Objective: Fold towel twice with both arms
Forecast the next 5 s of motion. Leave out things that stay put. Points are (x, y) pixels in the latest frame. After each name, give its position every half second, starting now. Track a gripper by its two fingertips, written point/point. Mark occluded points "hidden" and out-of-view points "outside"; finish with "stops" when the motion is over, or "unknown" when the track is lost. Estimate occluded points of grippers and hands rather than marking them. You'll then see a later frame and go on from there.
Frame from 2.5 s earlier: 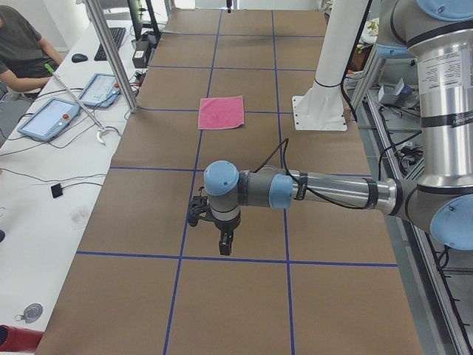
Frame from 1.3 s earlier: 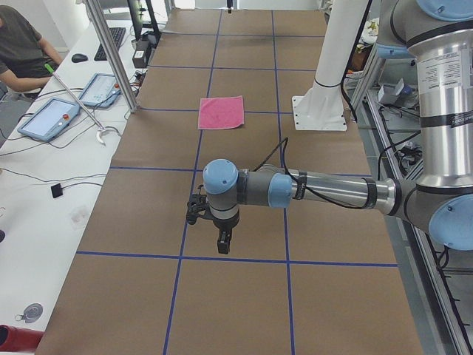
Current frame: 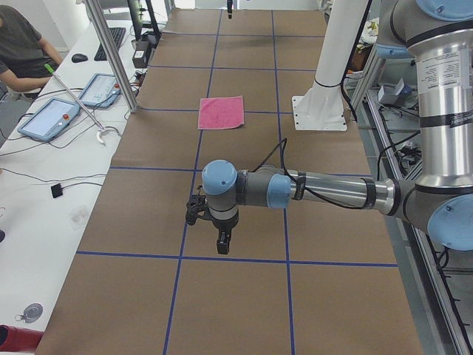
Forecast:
robot's left gripper: (226, 250)/(231, 225) (225, 249)/(230, 224) (224, 249)/(229, 224) (220, 246)/(226, 221) (211, 230)/(216, 206) (208, 200)/(209, 179) (210, 177)/(209, 157) (217, 164)/(214, 146) (218, 159)/(214, 141) stops
robot's right gripper: (231, 20)/(232, 15) (232, 32)/(231, 27) (232, 45)/(233, 41) (234, 67)/(238, 62) (239, 83)/(245, 78) (240, 90)/(247, 85) (240, 95)/(245, 90) (239, 98)/(245, 93) (239, 99)/(244, 96) stops

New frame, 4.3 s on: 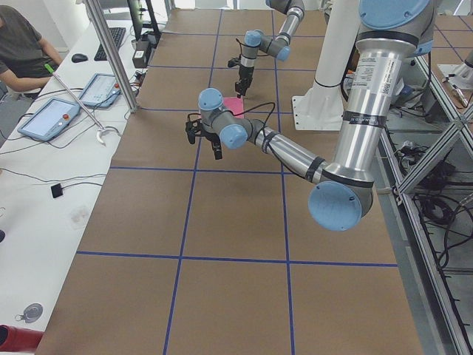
pink and grey towel: (222, 112) (222, 112) (222, 112) (222, 112) (222, 112) (222, 112) (223, 112) (224, 111) (226, 110) (230, 108) (233, 106)
robot's left gripper: (218, 158)/(214, 141) (218, 158)/(215, 141) (218, 158)/(215, 141) (218, 158)/(215, 141) (218, 158)/(215, 141) (218, 158)/(214, 140) (218, 156)/(214, 139) (218, 150)/(214, 133) (225, 137)/(221, 121) (237, 127)/(232, 113) (248, 121)/(243, 108)
robot's right gripper: (239, 98)/(243, 96) (238, 98)/(243, 95) (238, 99)/(242, 97) (239, 99)/(242, 97) (239, 98)/(242, 97) (240, 98)/(241, 97) (240, 97)/(240, 96) (242, 92)/(242, 92) (246, 92)/(246, 92) (252, 89)/(252, 89) (254, 89)/(254, 89)

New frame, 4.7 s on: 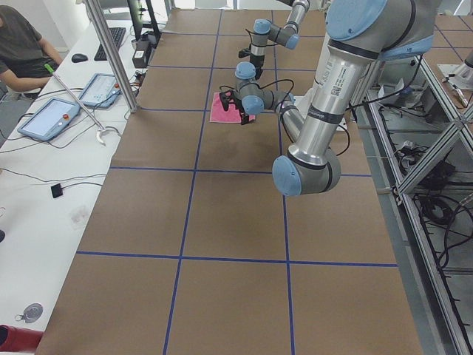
robot's left gripper: (242, 124)/(237, 110) (253, 121)/(248, 109) (260, 121)/(256, 113) (259, 122)/(256, 115) (258, 123)/(255, 117) (258, 124)/(255, 118) (257, 123)/(254, 118) (256, 122)/(254, 118) (256, 121)/(255, 119) (256, 119)/(256, 119) (256, 116)/(256, 116)

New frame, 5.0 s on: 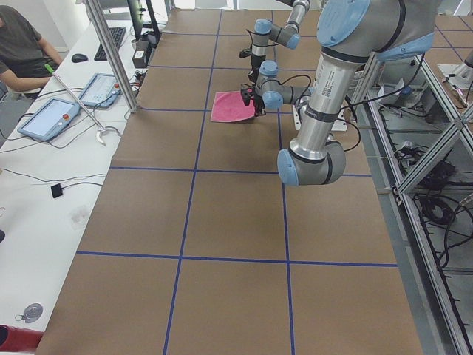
robot's left gripper: (256, 116)/(256, 115) (258, 111)/(258, 111) (259, 110)/(259, 110) (253, 109)/(253, 109) (244, 108)/(244, 108) (235, 108)/(235, 108) (229, 111)/(228, 111) (223, 112)/(223, 112) (222, 114)/(222, 114) (221, 114)/(221, 114) (219, 115)/(217, 111)
robot's right gripper: (254, 89)/(254, 89) (256, 86)/(257, 86) (258, 86)/(258, 86) (254, 85)/(254, 85) (243, 84)/(244, 84) (236, 84)/(236, 84) (231, 86)/(231, 86) (228, 86)/(228, 86) (227, 87)/(227, 87) (224, 89)/(227, 88) (221, 88)/(228, 85)

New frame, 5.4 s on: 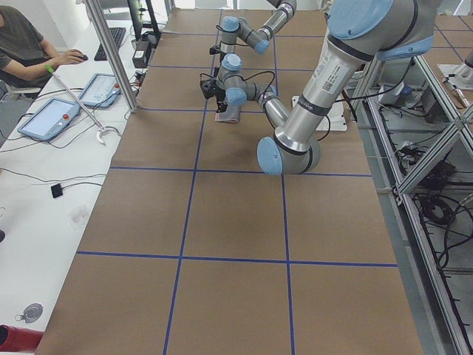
pink and grey towel: (228, 106) (228, 106) (228, 106) (228, 106) (228, 106) (228, 106) (228, 106) (230, 107) (234, 109) (238, 110) (243, 112)
robot's right gripper: (219, 86)/(230, 82) (223, 88)/(236, 87) (231, 94)/(240, 93) (232, 93)/(241, 92) (234, 94)/(243, 92) (236, 94)/(243, 93) (240, 93)/(240, 93) (241, 93)/(242, 93) (249, 93)/(249, 93) (257, 97)/(257, 97) (264, 101)/(264, 101)

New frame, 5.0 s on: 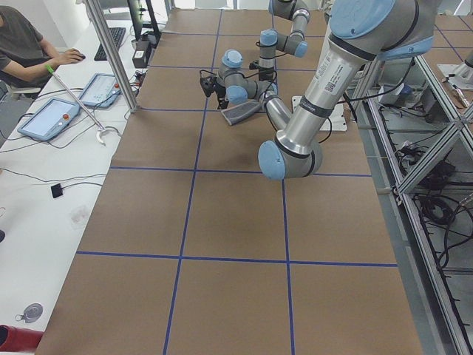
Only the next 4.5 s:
robot's left gripper: (219, 109)/(212, 94) (219, 108)/(212, 93) (219, 108)/(212, 93) (227, 113)/(220, 98) (249, 114)/(239, 101) (270, 115)/(260, 102) (276, 118)/(267, 106) (276, 117)/(269, 108) stops
robot's right gripper: (264, 101)/(264, 101) (267, 103)/(267, 103) (269, 105)/(269, 105) (262, 104)/(271, 101) (241, 88)/(255, 86) (230, 80)/(242, 78) stops

